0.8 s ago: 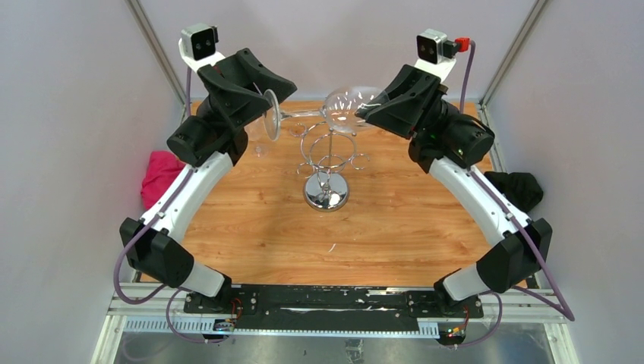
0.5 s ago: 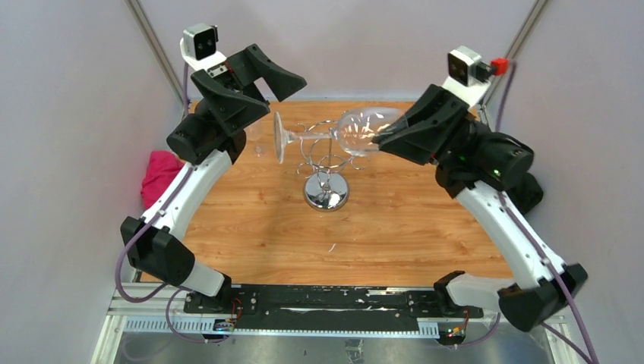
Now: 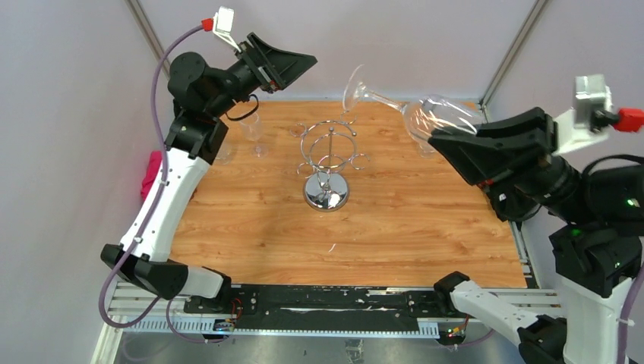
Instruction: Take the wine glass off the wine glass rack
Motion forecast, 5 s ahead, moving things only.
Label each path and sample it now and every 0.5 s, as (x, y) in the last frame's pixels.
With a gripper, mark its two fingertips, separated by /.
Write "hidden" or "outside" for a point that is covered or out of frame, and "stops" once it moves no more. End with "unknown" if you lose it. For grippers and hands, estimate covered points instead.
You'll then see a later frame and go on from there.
clear wine glass: (419, 112) (411, 105) (401, 111) (393, 126) (390, 138) (388, 146) stops
robot's left gripper: (301, 60)/(314, 56) (234, 110)/(267, 102) (217, 122)/(252, 115) (213, 126)/(250, 120) (211, 129)/(248, 123) (213, 131)/(250, 125) (214, 130)/(250, 125) stops
robot's right gripper: (428, 129)/(430, 123) (401, 109)/(406, 108) (395, 111)/(400, 110) (385, 125)/(389, 124) (381, 137)/(385, 136) (381, 142)/(385, 142) (379, 145)/(383, 145) (379, 145)/(384, 145) (371, 144)/(394, 142) (374, 133)/(400, 130) (395, 127)/(426, 124)

